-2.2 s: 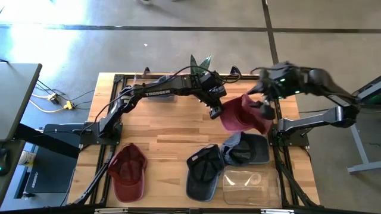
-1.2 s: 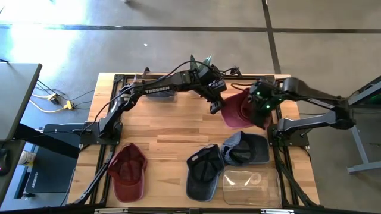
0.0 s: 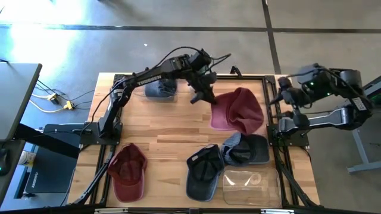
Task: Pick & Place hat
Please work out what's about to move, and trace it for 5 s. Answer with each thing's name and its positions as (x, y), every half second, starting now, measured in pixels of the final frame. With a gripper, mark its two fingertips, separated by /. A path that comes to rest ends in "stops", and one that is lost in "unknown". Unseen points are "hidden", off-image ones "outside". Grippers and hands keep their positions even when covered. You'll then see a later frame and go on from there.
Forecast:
pink baseball cap: (238, 111) (235, 117) (237, 113) (239, 111) (242, 123) (253, 154) (260, 163) (266, 172) (268, 173) (268, 176) (267, 179)
robot's left gripper: (217, 105)/(217, 105) (214, 110)/(214, 110) (215, 108)/(215, 108) (219, 106)/(219, 106) (222, 102)/(222, 104) (205, 92)/(205, 98) (200, 98)/(198, 103) (201, 101)/(199, 106) (207, 130)/(202, 135) (213, 137)/(209, 143) (214, 132)/(211, 138)
robot's right gripper: (270, 117)/(266, 106) (262, 115)/(255, 106) (269, 121)/(263, 114) (259, 121)/(252, 115) (252, 127)/(252, 126) (252, 141)/(252, 141) (247, 156)/(248, 156) (265, 176)/(265, 176) (268, 185)/(268, 185) stops

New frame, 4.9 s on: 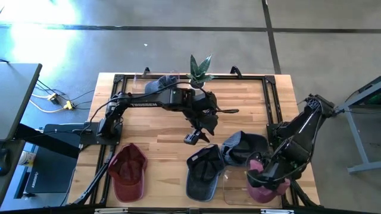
pink baseball cap: (266, 180) (271, 178) (269, 177) (267, 178) (265, 179) (259, 180) (255, 181) (254, 182) (255, 185) (255, 187) (250, 188)
robot's left gripper: (213, 135)/(210, 142) (215, 124)/(212, 131) (215, 124)/(212, 131) (215, 121)/(212, 128) (215, 121)/(212, 128) (215, 132)/(211, 138) (226, 152)/(223, 156) (222, 146)/(222, 146) (217, 141)/(217, 141) (214, 140)/(214, 140) (211, 141)/(211, 141)
robot's right gripper: (269, 185)/(269, 185) (272, 182)/(272, 182) (274, 176)/(275, 176) (262, 179)/(263, 179) (270, 180)/(273, 180) (270, 183)/(278, 178) (279, 178)/(281, 175) (262, 204)/(262, 204) (271, 200)/(276, 198) (269, 175)/(279, 172) (256, 179)/(263, 178)

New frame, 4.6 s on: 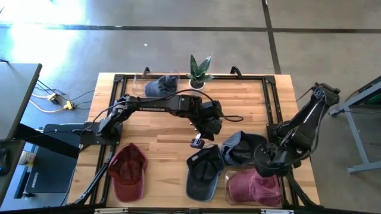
robot's left gripper: (213, 140)/(213, 140) (211, 141)/(211, 141) (212, 140)/(212, 140) (211, 141)/(211, 141) (210, 138)/(210, 138) (212, 137)/(212, 137) (211, 136)/(211, 136) (210, 135)/(210, 135) (210, 133)/(210, 133) (203, 121)/(203, 121) (198, 111)/(198, 111)
robot's right gripper: (267, 177)/(276, 174) (256, 181)/(261, 180) (266, 185)/(266, 185) (270, 178)/(274, 176) (261, 193)/(262, 189) (266, 200)/(266, 199) (262, 198)/(262, 198) (253, 186)/(253, 186) (254, 194)/(254, 194) (237, 161)/(239, 160) (223, 151)/(229, 151)

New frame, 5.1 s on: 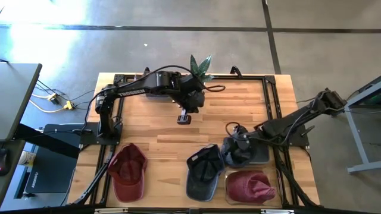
light blue denim cap: (245, 149) (245, 150) (245, 150) (227, 140) (221, 115) (219, 112) (220, 124) stops
robot's left gripper: (198, 112)/(198, 112) (198, 113)/(198, 113) (200, 113)/(200, 113) (196, 105)/(196, 105) (181, 91)/(181, 91) (181, 89)/(181, 89) (179, 93)/(179, 93) (186, 116)/(186, 116) (203, 118)/(203, 118) (202, 110)/(202, 111) (206, 121)/(202, 129)
robot's right gripper: (225, 151)/(231, 151) (230, 157)/(236, 158) (226, 155)/(232, 156) (213, 129)/(213, 129) (215, 104)/(215, 104) (215, 101)/(215, 101) (215, 139)/(215, 138) (218, 134)/(219, 129) (229, 133)/(229, 128) (226, 142)/(224, 136) (224, 142)/(222, 135)

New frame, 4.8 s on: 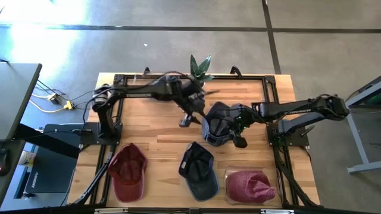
robot's left gripper: (205, 117)/(202, 124) (215, 121)/(211, 129) (215, 125)/(211, 132) (213, 127)/(209, 133) (208, 128)/(208, 128) (209, 116)/(209, 116) (209, 123)/(209, 123) (210, 127)/(210, 127) (197, 119)/(199, 124) (196, 116)/(200, 119) (202, 112)/(206, 114)
robot's right gripper: (222, 141)/(220, 133) (225, 142)/(224, 138) (226, 139)/(226, 139) (228, 138)/(228, 138) (231, 137)/(230, 135) (231, 138)/(232, 133) (229, 129)/(230, 121) (224, 132)/(223, 128) (223, 134)/(223, 134) stops

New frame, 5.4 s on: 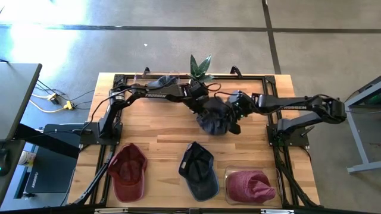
light blue denim cap: (214, 116) (219, 120) (224, 124) (222, 119) (222, 116) (221, 114) (219, 114) (216, 114) (212, 115) (209, 115) (207, 114)
robot's left gripper: (205, 114)/(208, 116) (196, 112)/(198, 113) (206, 110)/(211, 113) (208, 121)/(212, 125) (200, 112)/(203, 117) (220, 118)/(222, 122) (202, 119)/(206, 123) (202, 114)/(205, 119) (208, 122)/(209, 124) (213, 118)/(214, 120) (210, 117)/(210, 119)
robot's right gripper: (220, 121)/(220, 121) (227, 129)/(227, 129) (232, 139)/(232, 139) (228, 118)/(228, 118) (222, 110)/(226, 107) (226, 110)/(229, 108) (232, 116)/(232, 116) (232, 115)/(232, 115) (231, 122)/(231, 122) (227, 118)/(230, 116) (221, 118)/(222, 116)

